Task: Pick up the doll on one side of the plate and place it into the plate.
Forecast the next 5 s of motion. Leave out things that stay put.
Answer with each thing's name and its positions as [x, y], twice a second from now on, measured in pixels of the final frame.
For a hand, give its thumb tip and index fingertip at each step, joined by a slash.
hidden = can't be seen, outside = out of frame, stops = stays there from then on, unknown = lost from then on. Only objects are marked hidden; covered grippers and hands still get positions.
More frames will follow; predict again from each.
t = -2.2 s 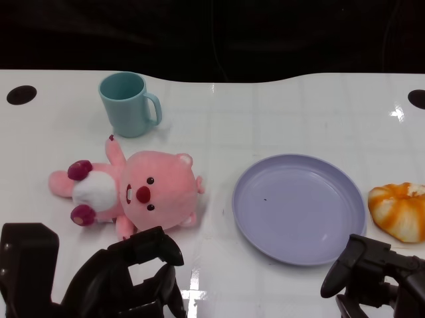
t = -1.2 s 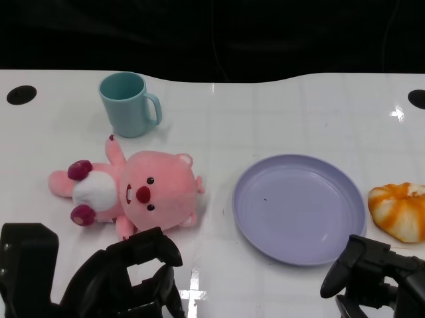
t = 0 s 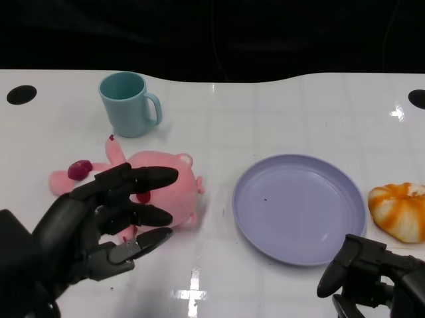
pink plush doll: [131, 190] [131, 190] [131, 190] [131, 190] [131, 189] [132, 185] [132, 183] [133, 187] [132, 190] [173, 183] [224, 174]
left robot hand: [173, 231]/[178, 174] [149, 223]/[153, 140] [120, 215]/[133, 124] [114, 215]/[129, 138] [109, 215]/[125, 152] [109, 213]/[125, 159] [109, 212]/[123, 162] [109, 215]/[122, 166] [107, 218]/[120, 167] [147, 212]/[161, 158] [198, 203]/[214, 147]
right robot hand: [334, 295]/[319, 296] [335, 293]/[321, 294] [336, 292]/[322, 293] [335, 293]/[322, 294] [335, 294]/[321, 295] [335, 296]/[321, 297] [336, 299]/[322, 300] [335, 297]/[321, 298] [334, 295]/[320, 295] [330, 296]/[317, 297] [326, 298]/[312, 299]

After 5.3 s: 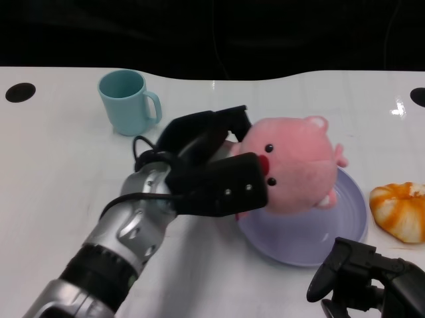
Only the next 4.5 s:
pink plush doll: [255, 168] [286, 185] [309, 198] [297, 199] stops
purple plate: [299, 209] [299, 205] [299, 201] stops
left robot hand: [229, 197]/[245, 140] [260, 207]/[271, 146] [282, 214]/[292, 147] [268, 210]/[294, 129] [256, 202]/[283, 109] [235, 208]/[250, 114] [213, 222]/[228, 146] [194, 235]/[210, 183] [178, 246]/[193, 217] [161, 257]/[176, 252]
right robot hand: [323, 299]/[309, 301] [321, 300]/[307, 302] [320, 300]/[306, 302] [325, 297]/[311, 299] [327, 297]/[313, 299] [327, 298]/[314, 299] [327, 297]/[314, 299] [328, 297]/[315, 298] stops

